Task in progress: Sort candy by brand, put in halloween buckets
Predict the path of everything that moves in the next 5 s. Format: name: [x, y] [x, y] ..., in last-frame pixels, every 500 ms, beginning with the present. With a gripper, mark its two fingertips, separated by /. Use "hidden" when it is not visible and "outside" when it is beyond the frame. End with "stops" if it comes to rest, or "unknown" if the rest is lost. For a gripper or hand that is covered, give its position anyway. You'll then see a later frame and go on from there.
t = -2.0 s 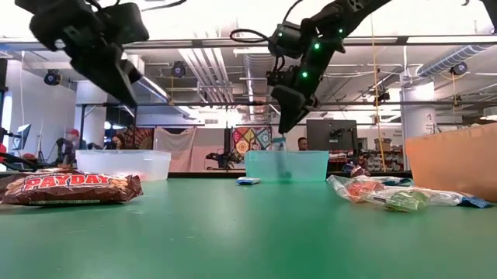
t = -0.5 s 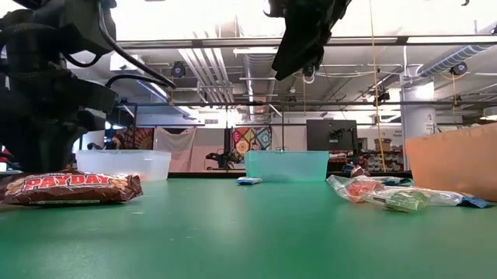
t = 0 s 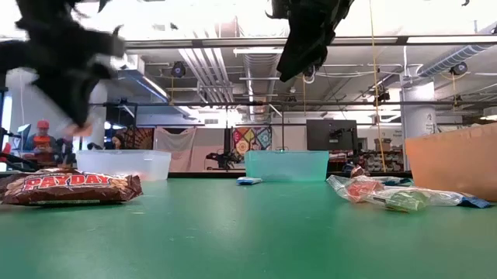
red candy in clear wrapper: [78, 129] [134, 104] [122, 146] [123, 157] [124, 168] [124, 175] stops
brown candy bar: [53, 177] [53, 177] [53, 177] [53, 177] [53, 177] [53, 177] [52, 176] [50, 174] [158, 92] [201, 39] [211, 43]
robot's left gripper: [85, 127]/[85, 127] [139, 104]/[139, 104] [127, 145]/[127, 145] [121, 141]/[125, 143] [106, 120]/[112, 119] [68, 158]/[78, 160] [63, 171]/[72, 176] [74, 175]/[74, 175] [177, 80]/[177, 80] [209, 19]/[209, 19] [223, 15]/[223, 15]
robot's right gripper: [279, 71]/[281, 79] [276, 69]/[279, 78] [278, 71]/[280, 80] [278, 74]/[281, 83] [306, 79]/[306, 87] [303, 73]/[302, 82] [300, 72]/[300, 81] [300, 72]/[300, 81] [261, 65]/[261, 77] [225, 7]/[229, 25] [217, 18]/[225, 34]

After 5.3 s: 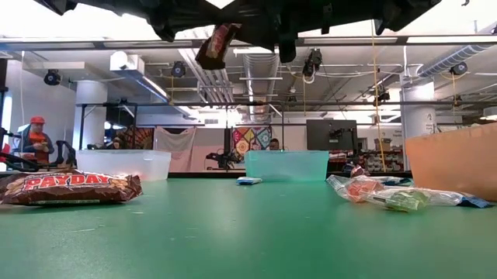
brown candy bar: [217, 46] [220, 59] hidden hidden hidden hidden hidden hidden hidden hidden hidden
red candy in clear wrapper: [357, 189] [357, 189] [357, 189] [357, 189] [357, 188] [348, 186] [322, 189] [318, 190] [300, 189] [279, 188] [243, 137]
robot's left gripper: [224, 17]/[224, 17] [222, 3]/[222, 3] [186, 27]/[186, 27] [168, 53]/[168, 53] [157, 73]/[157, 73] [166, 63]/[166, 63] [172, 61]/[172, 61] [170, 63]/[170, 63] [179, 50]/[179, 50] [179, 49]/[179, 49] [169, 40]/[166, 38]
robot's right gripper: [217, 17]/[224, 30] [226, 40]/[226, 41] [388, 57]/[388, 58] [460, 73]/[459, 76] [366, 95]/[353, 103] [384, 193]/[365, 188] [355, 198]/[347, 196] [343, 166]/[340, 166] [327, 191]/[304, 181] [292, 199]/[291, 199] [226, 112]/[226, 112]

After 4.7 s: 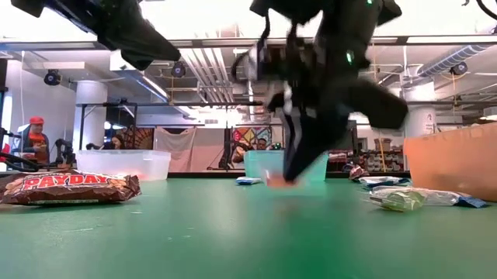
red candy in clear wrapper: [280, 180] [224, 115] [185, 69] [181, 67] [178, 67] [151, 95] [116, 135] [115, 166] [115, 174] stops
robot's left gripper: [177, 56]/[177, 56] [167, 58]/[160, 51] [180, 47]/[167, 33] [197, 50]/[188, 42] [199, 43]/[199, 42] [174, 86]/[174, 86] [132, 134]/[132, 134] [131, 146]/[133, 146] [137, 136]/[141, 135] [93, 99]/[83, 90] [76, 130]/[63, 126]
robot's right gripper: [287, 178]/[287, 178] [202, 83]/[202, 83] [190, 69]/[190, 69] [188, 66]/[189, 66] [189, 66]/[189, 68] [205, 73]/[214, 85] [206, 77]/[215, 87] [207, 81]/[217, 91] [213, 87]/[220, 99] [233, 107]/[239, 118] [233, 105]/[239, 116]

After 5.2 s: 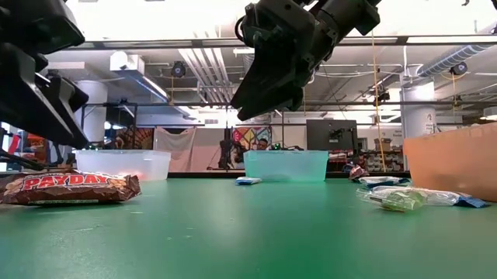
brown PayDay bar: [69, 188] [70, 188] [82, 182] [129, 151] [154, 130] [169, 126] [244, 114] [410, 73] [480, 82] hidden hidden
robot's left gripper: [82, 145]/[69, 142] [86, 170]/[72, 168] [80, 180]/[79, 180] [137, 133]/[137, 133] [156, 115]/[156, 115] [157, 114]/[157, 114] [156, 120]/[148, 124] [155, 64]/[151, 59] [119, 77]/[108, 68] [120, 76]/[109, 69] [141, 59]/[131, 56]
robot's right gripper: [233, 105]/[239, 116] [234, 106]/[239, 117] [234, 106]/[239, 117] [199, 79]/[203, 91] [194, 113]/[198, 120] [199, 118]/[199, 118] [262, 100]/[262, 101] [421, 35]/[421, 35] outside [424, 62]/[426, 72] [347, 124]/[357, 132]

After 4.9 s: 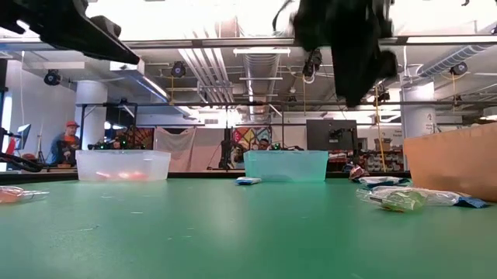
blue and white candy bar: [433, 197] [433, 197] [433, 197] [433, 197] [433, 197] [443, 196] [322, 175] [261, 114] [264, 84] [266, 103] [275, 142]
robot's left gripper: [136, 60]/[126, 56] [157, 63]/[150, 65] [182, 55]/[178, 57] [181, 62]/[178, 63] [187, 72]/[184, 73] [190, 75]/[187, 76] [182, 63]/[178, 63] [142, 37]/[128, 28] [79, 97]/[57, 82] [74, 109]/[54, 93] [85, 109]/[67, 95]
robot's right gripper: [343, 98]/[351, 108] [362, 167]/[376, 171] [322, 143]/[332, 144] [384, 165]/[383, 161] [388, 198]/[385, 192] [383, 207]/[383, 207] [292, 164]/[292, 164] [253, 85]/[253, 85] [260, 60]/[260, 60] [265, 84]/[265, 84] [278, 128]/[278, 128]

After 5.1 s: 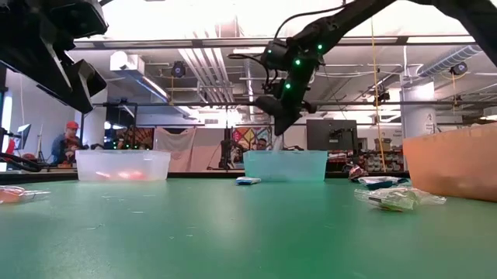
blue and white candy bar: [277, 150] [278, 168] [278, 175] stops
red candy in clear wrapper: [16, 195] [16, 195] [16, 195] [20, 194] [53, 157] [102, 114] [112, 141] [122, 167] [124, 173] stops
robot's left gripper: [85, 109]/[67, 95] [38, 113]/[12, 91] outside [18, 199]/outside [9, 178]/[8, 178] [134, 77]/[134, 77] [133, 123]/[133, 123] [127, 145]/[129, 145] [143, 122]/[146, 119] [164, 50]/[158, 40] [166, 51]/[160, 42]
robot's right gripper: [277, 132]/[279, 132] [285, 127]/[292, 126] [272, 100]/[280, 100] [266, 88]/[274, 88] [265, 86]/[273, 87] [265, 84]/[273, 85] [268, 83]/[276, 83] [268, 81]/[276, 83] [284, 72]/[285, 81] [354, 80]/[341, 90] [378, 128]/[361, 136]

